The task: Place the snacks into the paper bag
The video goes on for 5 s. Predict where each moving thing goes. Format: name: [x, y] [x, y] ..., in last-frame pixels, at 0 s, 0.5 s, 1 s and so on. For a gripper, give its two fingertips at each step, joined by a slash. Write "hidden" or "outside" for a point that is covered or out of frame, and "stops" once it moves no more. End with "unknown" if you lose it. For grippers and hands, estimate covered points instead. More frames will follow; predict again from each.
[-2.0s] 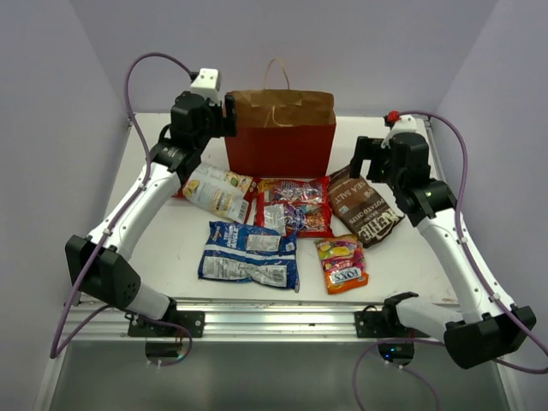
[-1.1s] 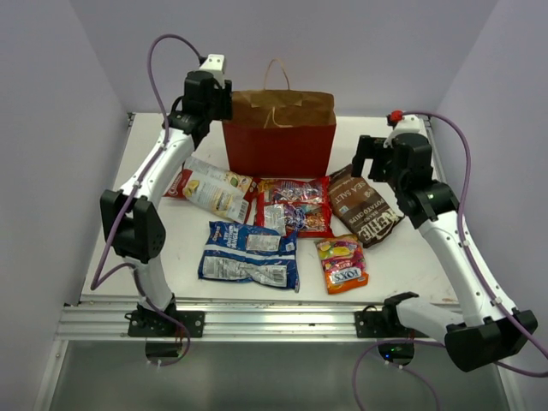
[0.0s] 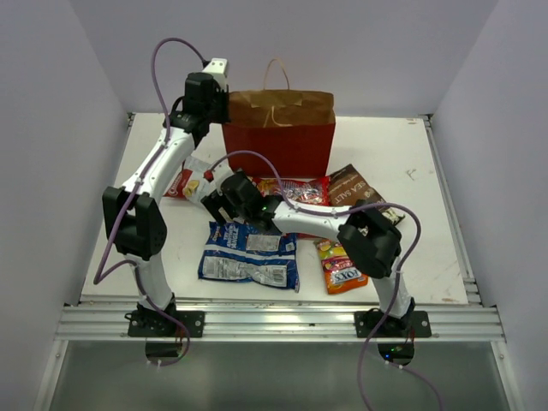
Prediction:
white and red chips bag: [214, 190] [213, 188] [211, 188] [228, 177] [246, 165] [295, 110] [322, 76] [340, 83] [337, 81] [332, 92] [332, 93]
blue chips bag: [249, 255] [249, 255] [249, 255] [252, 261] [255, 266] stops
robot's right gripper: [215, 210]/[237, 191] [222, 215]/[244, 199] [231, 212]/[241, 206] [249, 209]/[250, 209] [278, 172]/[279, 171] [342, 91]/[345, 90] [336, 67]/[338, 67] [357, 87]/[358, 86] [357, 81]/[358, 80] [352, 98]/[353, 97] [352, 100]/[353, 99]

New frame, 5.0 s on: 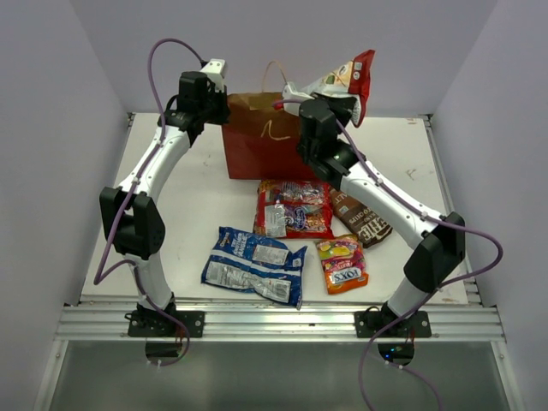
white and red chips bag: [332, 92] [334, 101] [318, 113] [307, 113] [332, 99] [300, 119] [290, 101] [285, 127] stops
robot's right gripper: [352, 100]/[353, 99] [352, 111]/[353, 109] [345, 118]/[345, 117] [324, 120]/[331, 94] [353, 104]/[384, 89] [305, 131]/[318, 111] [298, 98]/[325, 82] [288, 131]/[313, 112] [303, 171]/[337, 160] [317, 210]/[346, 210] [309, 210]/[327, 212]

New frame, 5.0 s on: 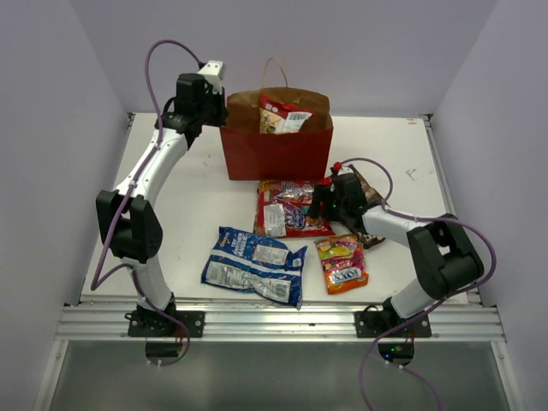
red paper bag: [277, 134] [277, 134] [277, 134] [277, 134] [277, 134] [276, 135] [274, 139] [265, 140] stops
white and red chips bag: [284, 128] [284, 128] [284, 128] [284, 128] [284, 128] [282, 128] [280, 130] [274, 128] stops
red candy bag: [294, 208] [298, 209] [374, 168] [334, 94] [315, 72] [306, 112] [307, 127] [270, 148] stops
robot's right gripper: [309, 211]/[328, 213] [323, 209]/[323, 209] [370, 157]/[370, 157] [344, 62]/[344, 62] [316, 50]/[316, 50] [309, 93]/[309, 93] [299, 77]/[301, 76] [286, 93]/[290, 91] [314, 140]/[344, 133] [326, 197]/[352, 193] [321, 208]/[344, 203]

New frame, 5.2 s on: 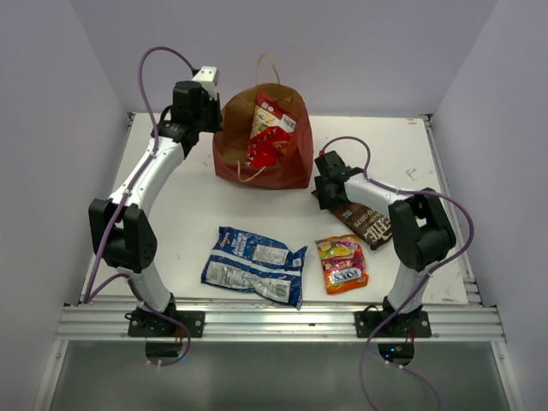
brown Kettle chips bag: [360, 208] [360, 206] [352, 168] [341, 84] [276, 83] [238, 100] [233, 93] [236, 75] [241, 88] [245, 109] [245, 109]
robot's right gripper: [328, 206]/[344, 203] [332, 205]/[344, 203] [346, 201]/[346, 201] [353, 52]/[353, 52] [250, 64]/[250, 64] [216, 78]/[217, 78] [217, 74]/[217, 74] [220, 50]/[221, 49] [234, 67]/[236, 66] [226, 141]/[228, 140] [233, 145]/[248, 138]

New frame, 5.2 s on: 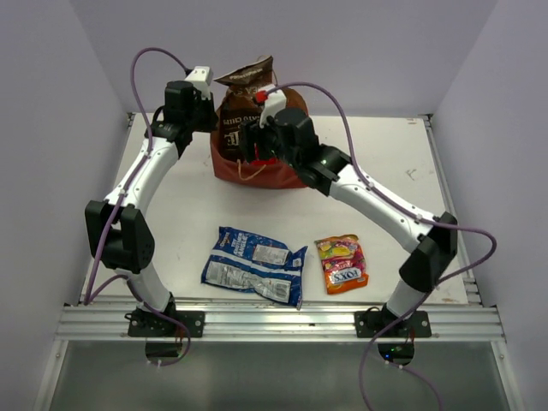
brown Kettle chips bag: [245, 109] [245, 109] [245, 109] [245, 109] [245, 109] [245, 109] [245, 109] [245, 109] [243, 113] [243, 118] [241, 124]
blue chips bag: [255, 266] [255, 266] [251, 268] [254, 259] [266, 190] [259, 121] [272, 99] [266, 104] [258, 121] [248, 133] [244, 144]
robot's right gripper: [239, 144]/[258, 136] [282, 237]/[302, 228] [282, 258]/[302, 253] [295, 265]/[295, 265] [313, 149]/[313, 149] [282, 73]/[282, 73] [307, 47]/[307, 47] [293, 55]/[293, 55] [269, 80]/[269, 80] [226, 104]/[226, 103] [216, 132]/[216, 132]

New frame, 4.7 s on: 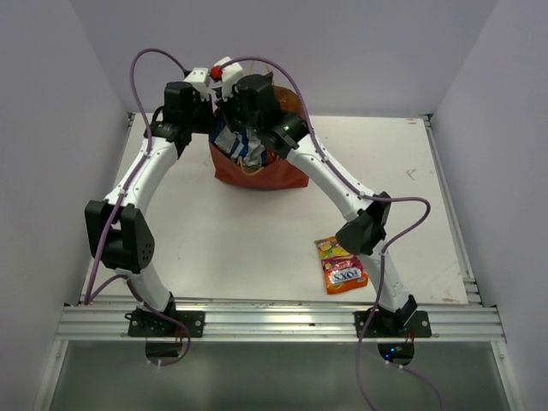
blue chips bag: [242, 137] [246, 150] [250, 146] [253, 144] [253, 144] [253, 144] [253, 144] [253, 144] [252, 145] [252, 148] [253, 150]
orange Fox's candy bag: [342, 264] [342, 264] [342, 264] [342, 264] [342, 264] [344, 267] [342, 260] [295, 129] [265, 96] [264, 111] [267, 119]
robot's right gripper: [221, 112]/[221, 112] [225, 135]/[225, 135] [258, 125]/[266, 122] [286, 105]/[322, 97] [324, 232]/[354, 229] [322, 264]/[351, 266] [336, 263]/[337, 263] [303, 139]/[305, 139] [267, 97]/[268, 97] [262, 116]/[263, 116] [268, 128]/[286, 127]

